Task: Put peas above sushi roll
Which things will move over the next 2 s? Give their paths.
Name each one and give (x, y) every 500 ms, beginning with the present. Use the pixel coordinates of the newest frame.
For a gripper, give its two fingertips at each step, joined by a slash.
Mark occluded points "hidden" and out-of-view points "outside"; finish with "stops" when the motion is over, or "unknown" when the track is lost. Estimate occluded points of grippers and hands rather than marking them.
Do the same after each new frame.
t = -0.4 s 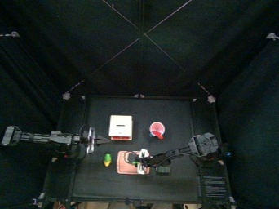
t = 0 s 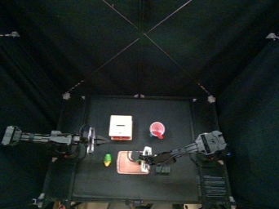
green toy pea pod: (140, 161) (156, 157) (159, 155) (163, 152) (165, 151)
robot's right gripper: (138, 163)/(139, 156) (151, 158)/(153, 151) (159, 157)/(160, 151) (161, 154)/(163, 147) (161, 155)/(162, 145)

